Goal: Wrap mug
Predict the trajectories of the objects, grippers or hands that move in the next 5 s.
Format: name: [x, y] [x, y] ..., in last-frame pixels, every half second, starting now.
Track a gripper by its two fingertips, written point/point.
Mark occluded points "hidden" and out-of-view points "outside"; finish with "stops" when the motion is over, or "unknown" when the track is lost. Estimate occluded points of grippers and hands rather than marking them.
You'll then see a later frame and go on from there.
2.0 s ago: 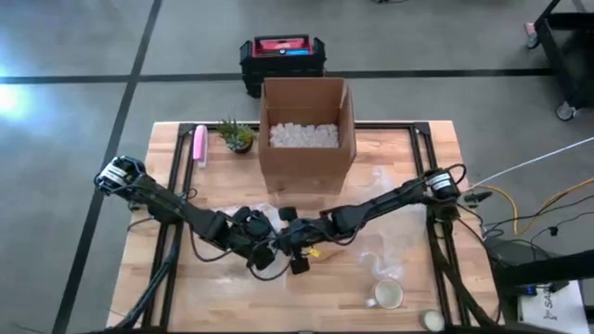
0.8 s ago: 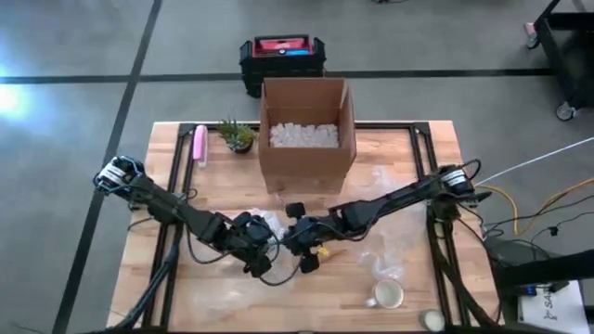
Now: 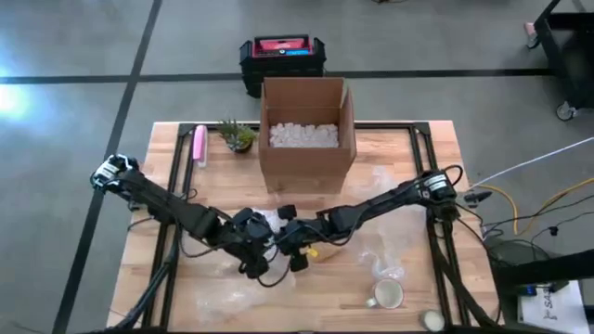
right gripper: [270, 242]/[271, 246] [270, 242]/[271, 246] [265, 246]/[266, 250] [264, 245]/[265, 249] [264, 244]/[265, 248] [272, 237]/[274, 243] [282, 224]/[284, 234] [269, 238]/[272, 248] [265, 241]/[266, 245] stops

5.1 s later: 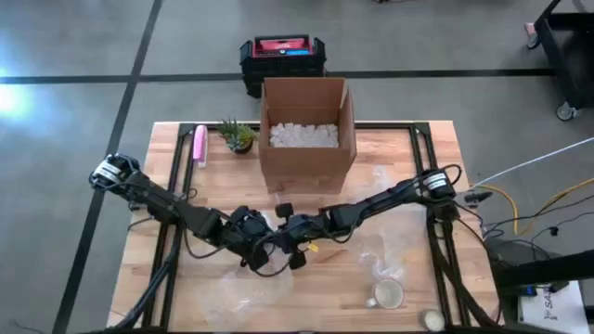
clear bubble wrap sheet: [246, 266] [247, 267] [247, 267] [247, 267] [247, 267] [248, 267] [250, 266] [254, 262] [259, 258] [263, 255] [267, 252]
left gripper: [259, 236]/[262, 238] [251, 229]/[260, 240] [223, 256]/[234, 268] [214, 271]/[226, 281] [215, 272]/[226, 282] [222, 269]/[227, 274] [228, 269]/[230, 272] [237, 268]/[239, 271] [248, 259]/[250, 262] [255, 252]/[258, 255] [262, 245]/[265, 248]

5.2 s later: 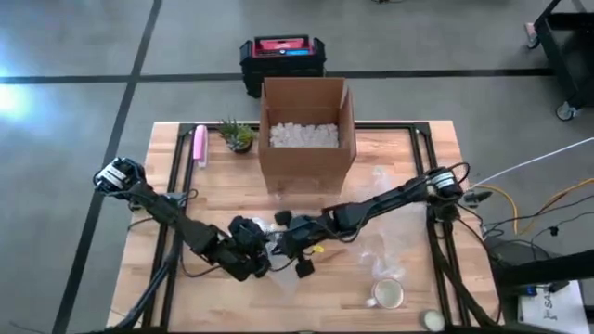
left gripper: [265, 242]/[268, 245] [265, 240]/[268, 243] [261, 233]/[266, 240] [246, 231]/[254, 242] [242, 233]/[250, 245] [256, 236]/[262, 244] [262, 240]/[265, 242] [265, 240]/[267, 243] [267, 241]/[270, 244] [265, 239]/[268, 242] [264, 237]/[266, 240]
right gripper: [271, 244]/[275, 255] [267, 244]/[268, 250] [265, 244]/[266, 248] [266, 243]/[267, 247] [268, 242]/[269, 246] [272, 239]/[273, 244] [274, 236]/[276, 243] [274, 234]/[276, 241] [274, 232]/[276, 240] stops

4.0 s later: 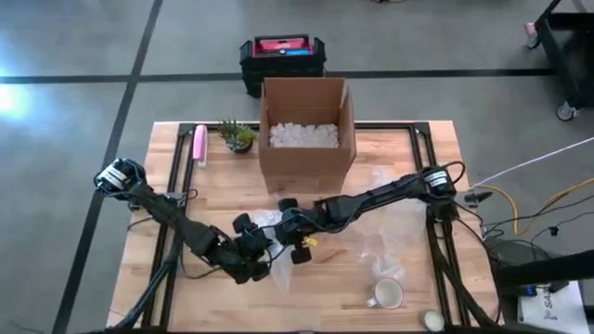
left gripper: [267, 241]/[270, 244] [265, 239]/[268, 242] [264, 237]/[266, 240] [262, 235]/[265, 238] [264, 238]/[266, 241] [265, 240]/[267, 243] [264, 240]/[267, 242] [262, 237]/[265, 240] [262, 238]/[265, 241] [260, 234]/[264, 238] [249, 214]/[256, 225]
right gripper: [274, 232]/[276, 240] [276, 231]/[277, 239] [277, 231]/[279, 237] [279, 230]/[280, 236] [276, 233]/[277, 237] [272, 236]/[273, 240] [268, 240]/[269, 244] stops

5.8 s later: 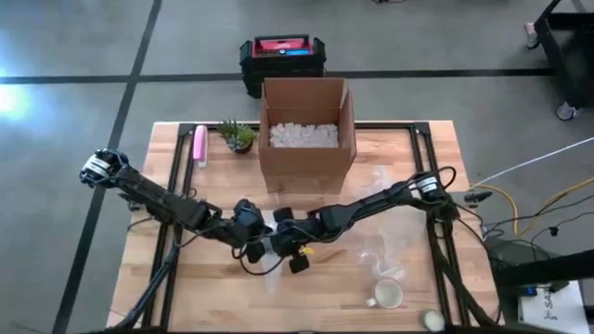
left gripper: [256, 228]/[260, 234] [251, 231]/[254, 235] [256, 235]/[259, 239] [258, 240]/[261, 243] stops
right gripper: [269, 243]/[270, 247] [272, 238]/[273, 244] [266, 241]/[267, 245] [268, 243]/[270, 248] [274, 239]/[275, 246] [271, 242]/[272, 247] [267, 244]/[268, 248] [274, 236]/[276, 243] [283, 220]/[285, 230] [274, 235]/[276, 243] [272, 241]/[273, 246]

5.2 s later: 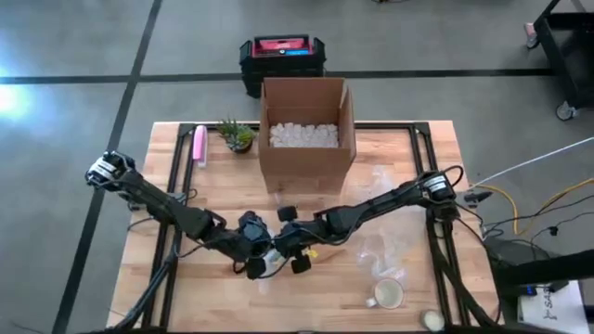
left gripper: [261, 242]/[264, 245] [264, 244]/[267, 247] [265, 245]/[268, 248] [263, 246]/[266, 249] [262, 247]/[265, 250] [263, 248]/[266, 251] [263, 247]/[266, 251] [255, 248]/[261, 256] [250, 251]/[257, 260] [255, 248]/[260, 256] [259, 244]/[264, 252]

